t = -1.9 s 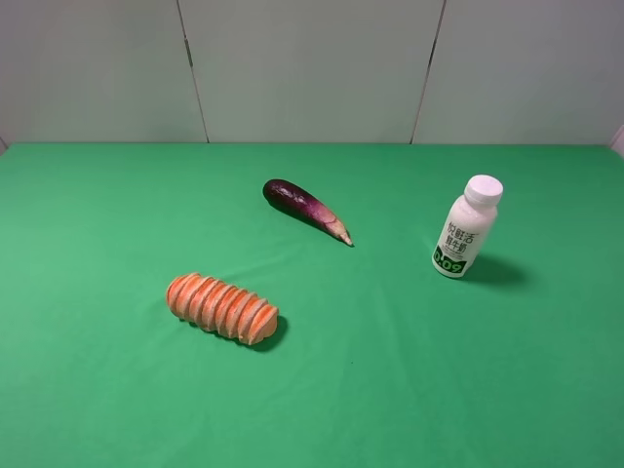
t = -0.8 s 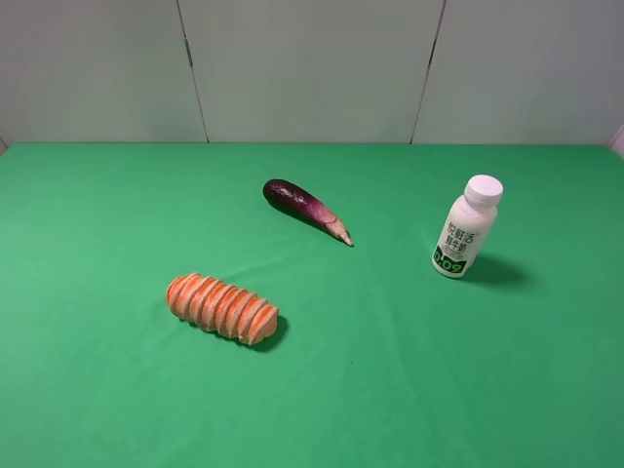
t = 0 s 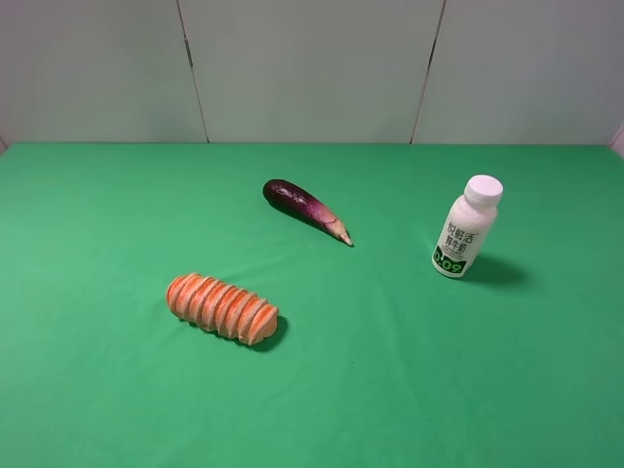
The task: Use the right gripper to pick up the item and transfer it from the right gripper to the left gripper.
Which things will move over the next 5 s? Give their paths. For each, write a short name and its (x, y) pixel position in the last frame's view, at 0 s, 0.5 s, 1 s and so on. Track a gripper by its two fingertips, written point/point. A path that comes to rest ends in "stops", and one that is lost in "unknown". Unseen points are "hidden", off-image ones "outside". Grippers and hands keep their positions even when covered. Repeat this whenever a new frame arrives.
white milk bottle: (467, 227) (467, 227) (467, 227) (467, 227) (467, 227) (467, 227) (467, 227) (467, 227) (468, 227) (469, 221) (457, 178)
right gripper: outside outside (482, 149)/(570, 150) (450, 179)/(529, 181) (442, 200)/(516, 203) (433, 218)/(505, 221) (434, 223)/(507, 226) (435, 228)/(508, 231) (442, 230)/(502, 231) (448, 223)/(496, 224) (436, 177)/(483, 184)

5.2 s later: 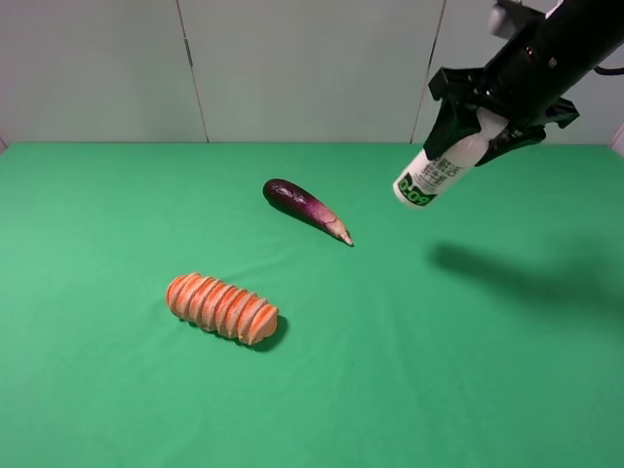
white milk bottle: (449, 157) (389, 134) (348, 109) (349, 96) (347, 92) (346, 92) (344, 91) (343, 81) stops
right gripper: (428, 156)/(475, 165) (375, 121)/(417, 140) (340, 90)/(375, 113) (340, 74)/(372, 102) (337, 69)/(370, 99) (336, 68)/(369, 99) (334, 66)/(367, 98) (335, 56)/(367, 90) stops

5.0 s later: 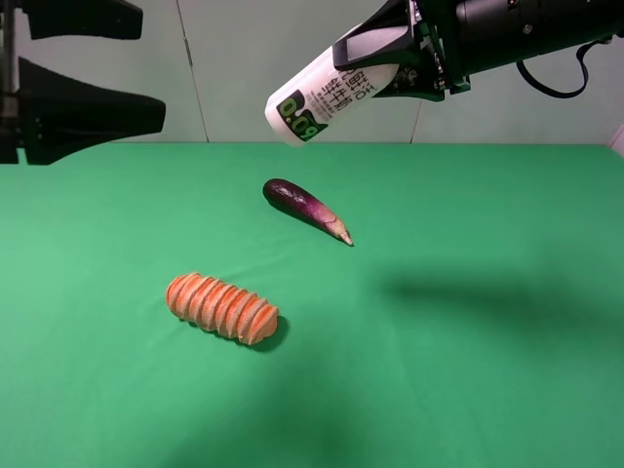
left gripper: (164, 116)/(141, 25) (207, 119)/(193, 35) (256, 131)/(239, 50) (304, 117)/(281, 42) (334, 120)/(309, 49) (345, 127)/(321, 60) (369, 128)/(343, 63) (370, 122)/(350, 75) (371, 120)/(354, 81) stops

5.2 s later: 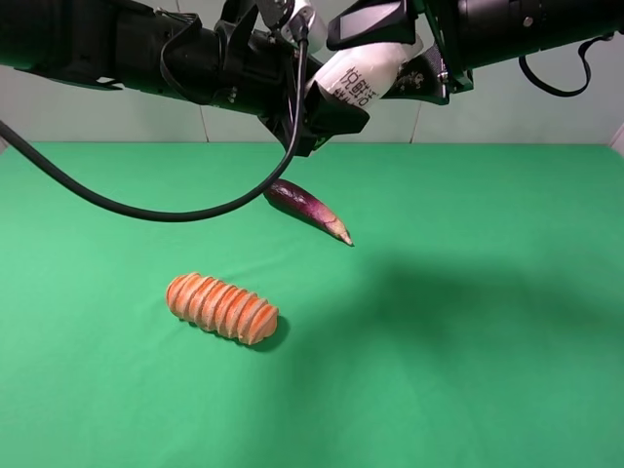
right gripper: (329, 36)/(377, 91) (350, 19)/(395, 74) (425, 7)/(473, 51) (521, 1)/(565, 48) outside outside outside outside outside outside outside

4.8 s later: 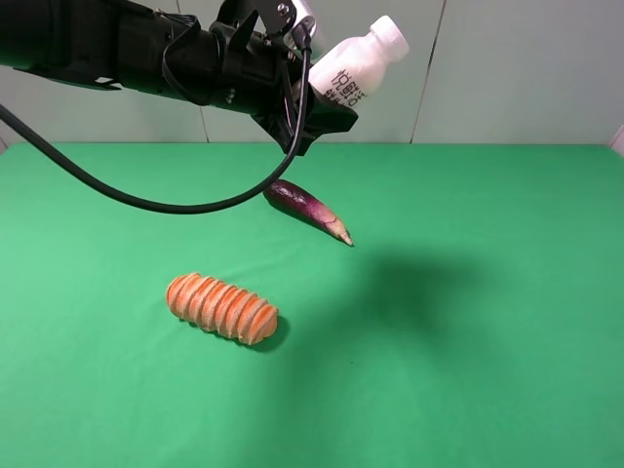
white milk bottle: (341, 81) (336, 83) (300, 95) (202, 111) (146, 153) (115, 198) (120, 206) (125, 218) (125, 222) (126, 230) (133, 231)
left gripper: (356, 121)/(341, 85) (351, 122)/(335, 87) (318, 127)/(297, 97) (232, 128)/(193, 110) (178, 166)/(134, 152) (145, 210)/(101, 198) (149, 218)/(105, 207) (152, 229)/(109, 219) (152, 234)/(109, 223) (154, 242)/(107, 230) (164, 242)/(96, 227)

